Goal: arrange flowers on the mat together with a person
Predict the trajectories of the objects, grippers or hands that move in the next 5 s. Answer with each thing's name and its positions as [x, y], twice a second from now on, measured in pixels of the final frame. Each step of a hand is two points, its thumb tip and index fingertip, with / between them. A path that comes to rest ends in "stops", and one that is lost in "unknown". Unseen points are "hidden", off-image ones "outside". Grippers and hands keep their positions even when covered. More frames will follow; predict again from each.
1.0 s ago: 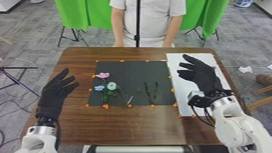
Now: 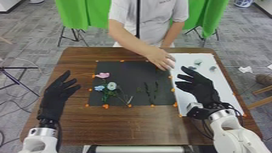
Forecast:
blue-gray flower head: [192, 68] [160, 78] [129, 88] stops
left black-gloved robot hand: [80, 86]/[76, 80] [81, 87]/[76, 81] [81, 88]/[77, 81] [81, 89]/[77, 82] [81, 88]/[77, 82] [82, 87]/[79, 81] [83, 84]/[79, 77] [85, 82]/[81, 76] stops
right black-gloved robot hand: [176, 85]/[177, 76] [176, 86]/[177, 76] [176, 86]/[176, 76] [175, 85]/[176, 77] [196, 74]/[196, 66] [220, 63]/[214, 57] [224, 65]/[216, 61] [217, 70]/[212, 69] [210, 69]/[205, 67] [203, 68]/[197, 65] [196, 68]/[190, 64]
human hand on the left: [164, 70]/[171, 70] [146, 77]/[148, 78] [128, 84]/[126, 87] [122, 51]/[118, 54] [122, 49]/[119, 51] [126, 50]/[123, 52] stops

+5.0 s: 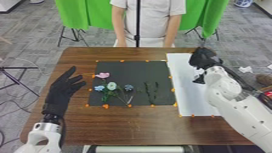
pale mint flower head: hidden [198, 62] [198, 62] [198, 62] [198, 62] [198, 62] hidden [198, 62] [198, 62] hidden [162, 87]
left black-gloved robot hand: [85, 83]/[82, 76] [85, 83]/[81, 77] [85, 84]/[82, 78] [86, 84]/[83, 78] [86, 84]/[83, 78] [85, 85]/[82, 79] [85, 85]/[81, 79] [86, 87]/[83, 80] [86, 87]/[83, 81] stops
right black-gloved robot hand: [196, 68]/[190, 64] [165, 72]/[160, 69] [153, 79]/[148, 76] [151, 82]/[147, 79] [150, 82]/[142, 79] [143, 63]/[145, 56] [182, 64]/[182, 56] [170, 92]/[170, 84] [176, 85]/[176, 76] [176, 85]/[176, 78] [178, 91]/[177, 80]
human hand on the left: [126, 50]/[123, 52] [126, 50]/[123, 52] [126, 50]/[123, 52] [126, 50]/[123, 52] [126, 50]/[123, 52] [126, 50]/[123, 52] [126, 50]/[123, 52] [136, 44]/[133, 48] [182, 49]/[186, 52] [196, 66]/[199, 70] [166, 83]/[164, 87]

